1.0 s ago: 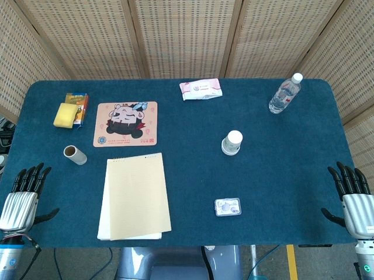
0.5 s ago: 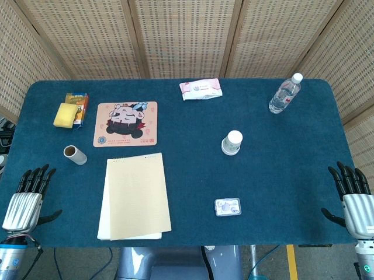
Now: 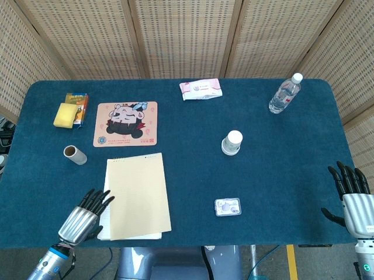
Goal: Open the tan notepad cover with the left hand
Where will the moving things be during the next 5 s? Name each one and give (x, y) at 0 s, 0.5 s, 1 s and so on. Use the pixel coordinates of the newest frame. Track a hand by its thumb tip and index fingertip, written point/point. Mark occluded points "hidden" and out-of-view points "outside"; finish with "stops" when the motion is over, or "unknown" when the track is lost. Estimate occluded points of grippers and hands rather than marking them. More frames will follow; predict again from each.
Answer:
tan spiral notepad: (136, 197) (136, 197) (136, 197) (136, 197) (138, 195) (138, 193) (139, 192) (143, 186) (146, 184) stops
left robot hand: (102, 226)/(114, 197) (107, 237)/(121, 208) (105, 240)/(120, 211) (105, 239)/(120, 211) (105, 235)/(119, 210) (106, 231)/(120, 205) (106, 224)/(121, 193) (110, 214)/(130, 180) (119, 204)/(143, 173) (123, 205)/(146, 180) (124, 203)/(138, 187)

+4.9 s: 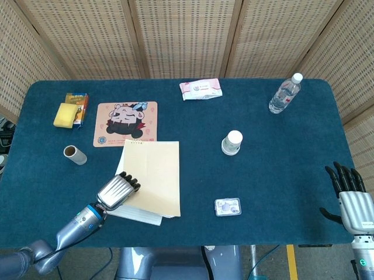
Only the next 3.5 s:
tan spiral notepad: (147, 182) (141, 187) (134, 202) (130, 214) (127, 198) (124, 179) (125, 174) (127, 175)
left robot hand: (126, 202)/(140, 186) (118, 206)/(130, 191) (102, 220)/(116, 206) (97, 222)/(109, 208) (96, 169)/(95, 157) (93, 128)/(84, 118) (96, 121)/(78, 97) (89, 127)/(70, 89)

